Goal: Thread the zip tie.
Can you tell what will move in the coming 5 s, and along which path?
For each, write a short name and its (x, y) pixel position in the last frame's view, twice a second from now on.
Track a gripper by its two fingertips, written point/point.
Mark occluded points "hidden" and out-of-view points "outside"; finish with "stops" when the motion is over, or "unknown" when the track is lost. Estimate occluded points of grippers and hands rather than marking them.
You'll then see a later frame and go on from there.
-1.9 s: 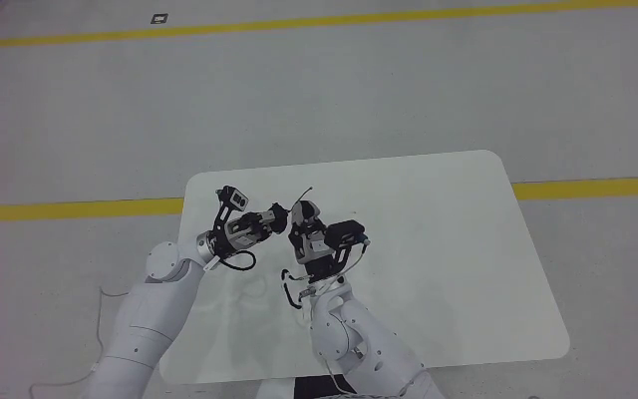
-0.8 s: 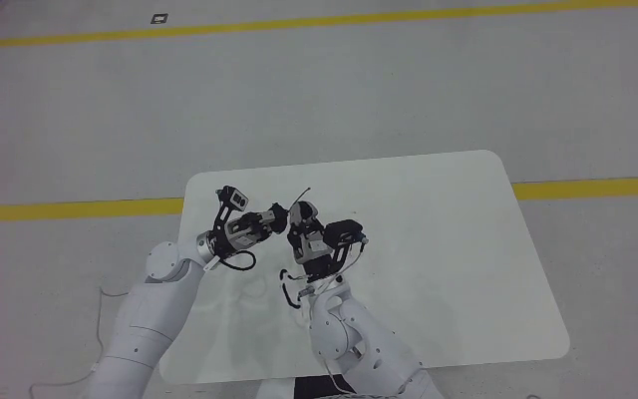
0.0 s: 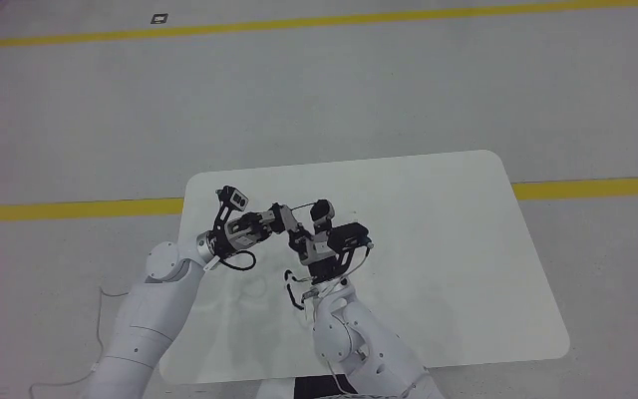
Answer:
black zip tie: (301, 206) (300, 203) (274, 200) (278, 200) (271, 191) (266, 190) stops
black zip tie: (272, 214) (271, 212) (250, 213) (254, 213) (251, 205) stops
robot's left gripper: (286, 212)/(286, 212) (285, 210)/(285, 209) (263, 208)/(263, 208) (267, 209)/(267, 209) (262, 199)/(262, 199) stops
robot's right gripper: (282, 208)/(320, 202) (283, 216)/(335, 207) (283, 216)/(335, 207) (283, 216)/(335, 207) (283, 216)/(335, 207) (283, 216)/(335, 207) (279, 218)/(336, 204) (271, 221)/(337, 194) (268, 221)/(332, 191) (261, 219)/(312, 190) (263, 212)/(290, 195)

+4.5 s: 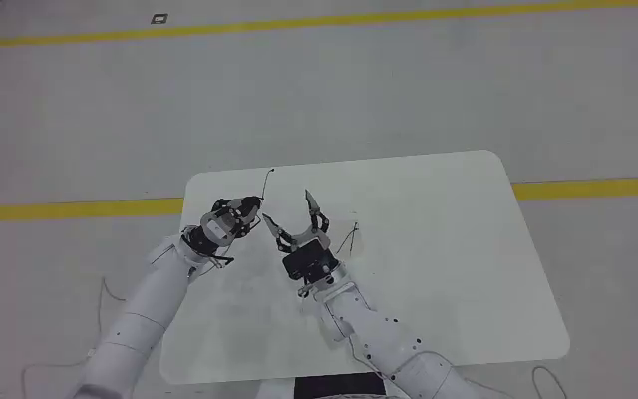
black zip tie: (248, 207) (248, 207) (248, 207) (248, 207) (248, 207) (248, 207) (250, 205) (250, 204) (252, 203) (255, 201) (258, 198)
robot's right gripper: (261, 219)/(312, 190) (263, 212)/(290, 195) (258, 212)/(282, 195) (256, 208)/(275, 194) (259, 204)/(269, 197) (261, 202)/(262, 201) (265, 200)/(266, 200) (268, 200)/(269, 200) (272, 202)/(273, 201) stops

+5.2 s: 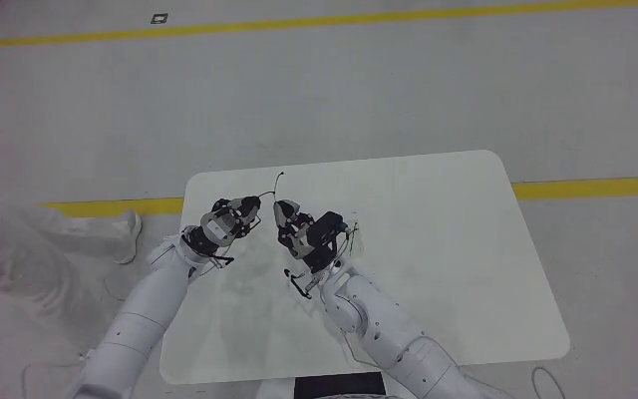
black zip tie: (275, 190) (271, 192) (275, 189) (275, 188) (280, 187) (286, 186) (290, 186) (288, 187) (287, 188) (279, 191) (276, 193)
robot's left gripper: (258, 199)/(258, 199) (258, 199)/(258, 199) (272, 220)/(239, 181) (275, 231)/(229, 176) (282, 235)/(235, 185) (281, 231)/(235, 186) (273, 211)/(256, 195) (269, 208)/(247, 190) (269, 208)/(246, 191) (269, 206)/(248, 190) (273, 208)/(255, 194)

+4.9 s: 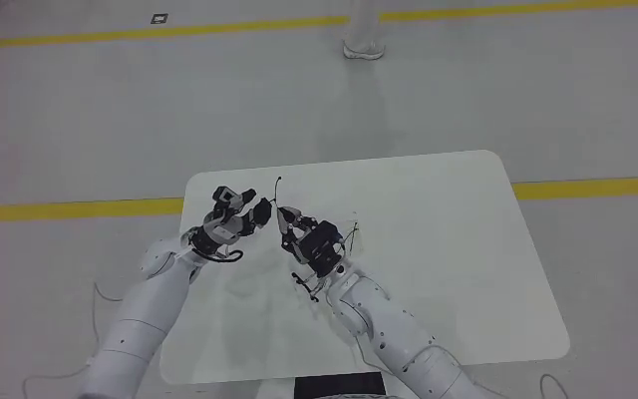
black zip tie: (275, 194) (279, 192) (278, 193) (280, 193) (278, 198) (277, 201) (279, 202) (281, 203) (283, 203) (284, 203) (276, 208)
black zip tie: (261, 207) (263, 203) (262, 203) (263, 202) (260, 203) (258, 203) (257, 203) (256, 203) (256, 203) (253, 203) (245, 203)
robot's left gripper: (272, 207)/(253, 192) (272, 205)/(261, 196) (271, 202)/(263, 195) (270, 199)/(269, 198) (267, 198)/(267, 198) (266, 199)/(266, 199) (265, 199)/(265, 199) (265, 199)/(264, 199) (264, 199)/(263, 199) (260, 199)/(260, 199) (253, 199)/(253, 199)
robot's right gripper: (277, 209)/(278, 209) (280, 207)/(281, 206) (279, 207)/(280, 207) (279, 207)/(280, 207) (282, 207)/(282, 206) (283, 207)/(284, 207) (288, 206)/(289, 206) (290, 205)/(290, 205) (291, 206)/(291, 205) (288, 208)/(297, 202) (281, 223)/(331, 195)

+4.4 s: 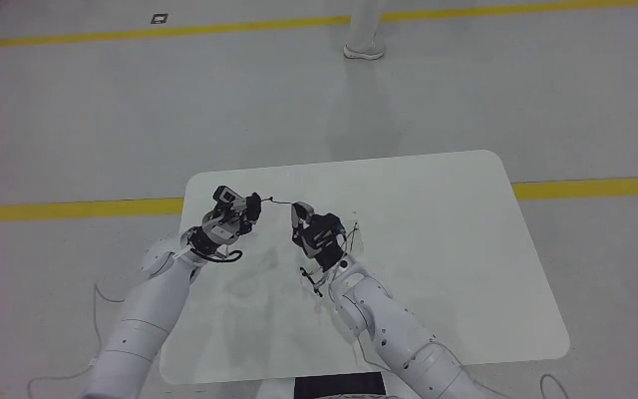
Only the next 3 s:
black zip tie: (285, 202) (277, 207) (270, 211) (262, 215) (271, 235) stops
black zip tie: (254, 202) (247, 203) (239, 204) (231, 204) (240, 223) stops
robot's left gripper: (261, 199)/(261, 199) (256, 199)/(256, 199) (253, 199)/(252, 199) (239, 201)/(238, 201) (247, 220)/(247, 220) stops
robot's right gripper: (291, 206)/(293, 205) (282, 221)/(330, 195) (281, 223)/(332, 195) (316, 221)/(370, 198) (331, 236)/(388, 210) stops

